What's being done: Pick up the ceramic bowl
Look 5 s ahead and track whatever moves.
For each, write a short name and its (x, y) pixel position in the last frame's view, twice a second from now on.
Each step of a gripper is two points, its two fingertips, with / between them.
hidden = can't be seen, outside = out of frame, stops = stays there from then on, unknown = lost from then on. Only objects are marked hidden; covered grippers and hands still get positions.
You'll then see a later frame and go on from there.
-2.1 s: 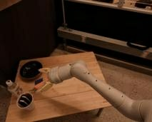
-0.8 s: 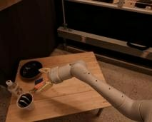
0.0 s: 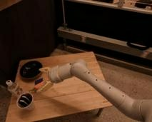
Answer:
robot's right gripper: (42, 70)/(40, 90) (45, 57)/(51, 75) (46, 53)/(55, 70) (45, 54)/(54, 71) (44, 57)/(56, 72) (44, 58)/(56, 72) (50, 60)/(61, 72) (51, 63)/(64, 76) (55, 68)/(68, 81) (58, 68)/(70, 80) (58, 68)/(70, 80)

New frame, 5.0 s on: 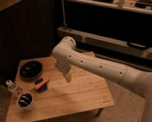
robot's right gripper: (58, 68)/(70, 80) (58, 68)/(70, 80) (62, 65)/(69, 80) (65, 64)/(68, 80) (66, 63)/(68, 79) (70, 69)/(64, 81) (75, 71)/(63, 80) (75, 71)/(63, 79) (74, 72)/(59, 72) (70, 69)/(55, 62) (62, 66)/(46, 58)

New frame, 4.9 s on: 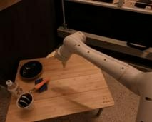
robot's right gripper: (63, 66)/(47, 58) (59, 65)/(43, 58) (55, 65)/(39, 59) (55, 65)/(39, 59) (63, 67)/(50, 60) (60, 65)/(49, 57) (51, 61)/(39, 54) (46, 66)/(33, 61) (47, 69)/(34, 65) (46, 71)/(32, 67) (43, 72)/(33, 69)

